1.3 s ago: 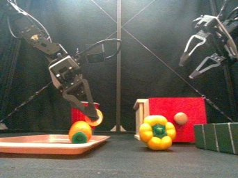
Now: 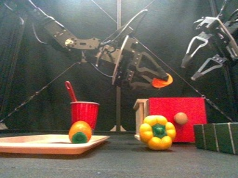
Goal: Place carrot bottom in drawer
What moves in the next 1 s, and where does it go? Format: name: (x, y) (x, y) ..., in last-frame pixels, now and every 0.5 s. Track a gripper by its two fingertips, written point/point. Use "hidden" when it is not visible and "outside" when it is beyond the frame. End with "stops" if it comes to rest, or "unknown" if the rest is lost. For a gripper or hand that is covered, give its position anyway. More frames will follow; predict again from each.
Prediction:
orange toy carrot bottom: (163, 81) (163, 91) hidden
left gripper: (167, 79)/(155, 86) (169, 84)/(158, 93) (168, 84)/(159, 93)

